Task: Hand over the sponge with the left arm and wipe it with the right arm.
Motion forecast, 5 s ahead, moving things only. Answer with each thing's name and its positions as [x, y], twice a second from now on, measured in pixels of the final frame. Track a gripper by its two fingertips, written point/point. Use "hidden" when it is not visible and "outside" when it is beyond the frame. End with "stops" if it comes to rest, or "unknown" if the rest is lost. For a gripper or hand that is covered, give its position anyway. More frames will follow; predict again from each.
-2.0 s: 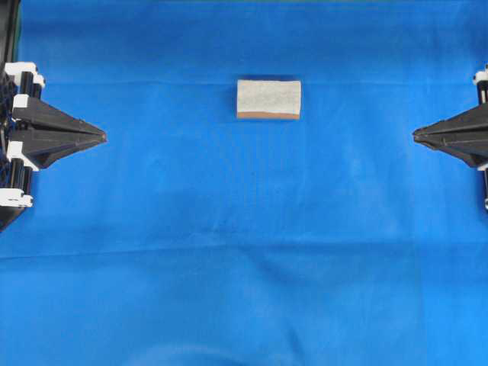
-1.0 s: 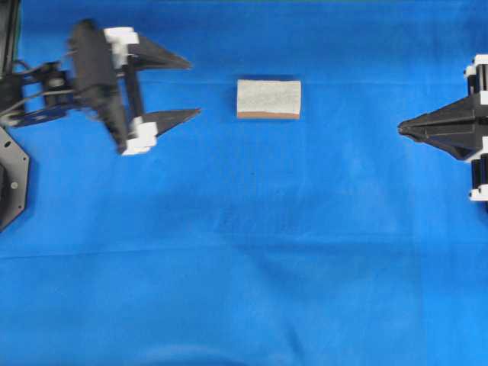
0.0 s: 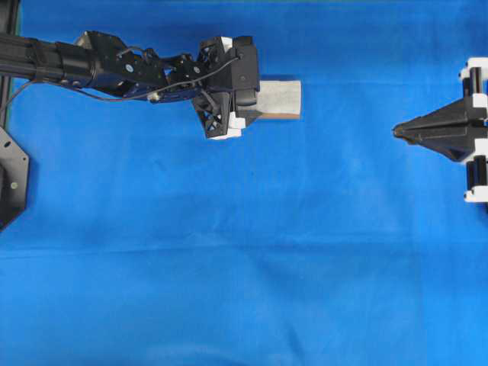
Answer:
grey and orange sponge: [268, 99] [268, 99] [261, 97] [259, 143] [258, 178] [258, 176] [258, 174] [258, 172] [257, 172] [253, 169] [270, 166]
robot's left gripper: [256, 72]/[260, 119] [254, 82]/[257, 113] [254, 93]/[256, 111] [247, 159]/[246, 179] [246, 170]/[245, 190] [246, 169]/[245, 188] [246, 166]/[245, 186] [246, 165]/[245, 185] [246, 167]/[245, 182] [246, 146]/[243, 199] [203, 138]/[200, 194]
robot's right gripper: [402, 140]/[401, 122] [401, 140]/[400, 123] [399, 136]/[399, 120] [385, 126]/[386, 110] [371, 126]/[371, 109] [321, 171]/[321, 111] [279, 188]/[279, 131] [263, 196]/[264, 144] [262, 185]/[262, 155] [266, 181]/[266, 156] [286, 178]/[286, 153]

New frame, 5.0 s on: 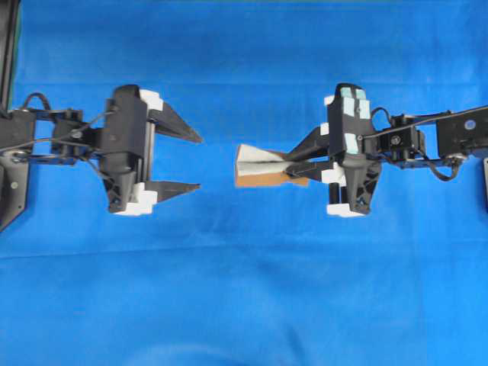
grey and orange sponge: [270, 166] [270, 166] [271, 151] [273, 131] [272, 133] [267, 168] [266, 200] [271, 145] [268, 163] [264, 195] [265, 177]
robot's right gripper: [286, 178]/[286, 153] [285, 176]/[285, 152] [275, 187]/[276, 165] [278, 166]/[280, 145] [287, 121]/[293, 101] [280, 186]/[282, 165] [281, 227]/[280, 206] [282, 145]/[285, 125] [284, 133]/[288, 114] [278, 229]/[277, 207] [276, 218]/[276, 197]

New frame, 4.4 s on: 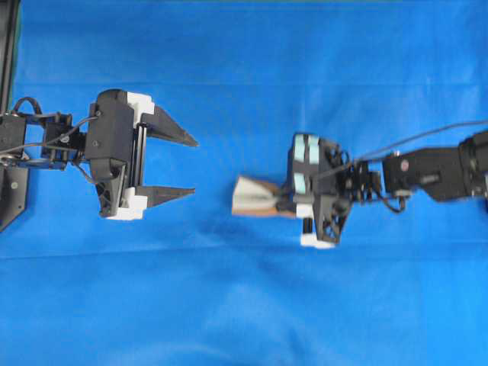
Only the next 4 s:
grey and orange sponge: [264, 198] [265, 180] [266, 161] [266, 152] [265, 155] [265, 159] stops
robot's left gripper: [197, 142]/[192, 198] [197, 142]/[193, 198] [197, 147]/[192, 203] [197, 148]/[191, 204] [197, 148]/[191, 204] [197, 148]/[191, 204] [197, 149]/[191, 205] [197, 149]/[191, 204] [172, 135]/[165, 195]
robot's right gripper: [278, 217]/[279, 196] [277, 228]/[277, 207] [277, 166]/[279, 146] [278, 155]/[281, 135] [277, 168]/[280, 148] [275, 192]/[278, 144] [288, 185]/[289, 130] [293, 189]/[292, 131] [321, 182]/[320, 121]

